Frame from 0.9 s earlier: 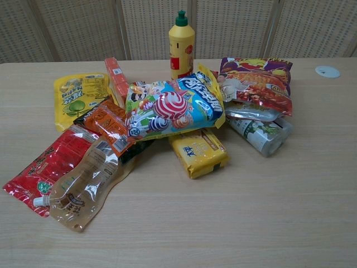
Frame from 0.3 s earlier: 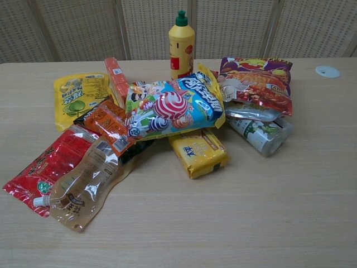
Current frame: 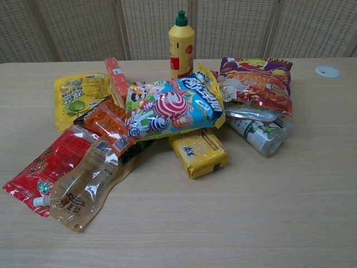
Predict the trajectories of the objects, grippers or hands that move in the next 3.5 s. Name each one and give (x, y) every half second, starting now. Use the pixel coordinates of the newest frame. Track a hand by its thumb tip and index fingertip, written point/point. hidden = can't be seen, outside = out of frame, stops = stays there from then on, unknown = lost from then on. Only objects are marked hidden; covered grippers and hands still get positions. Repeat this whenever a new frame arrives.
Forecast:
orange snack packet: (109, 127) (109, 127) (109, 127) (110, 128) (109, 127) (101, 106) (91, 76) hidden
black snack packet: (114, 130) (114, 130) (114, 130) (114, 131) (111, 132) (97, 111) (84, 82) hidden
colourful lollipop bag: (175, 106) (175, 106) (175, 106) (175, 107) (173, 110) (170, 105) (162, 110) (150, 133)
five-fingered robot hand: outside (53, 121)/(70, 71) (93, 131)/(107, 87) (104, 137)/(117, 96) (109, 140)/(121, 103) (96, 120)/(106, 83) (83, 89)/(90, 51) outside

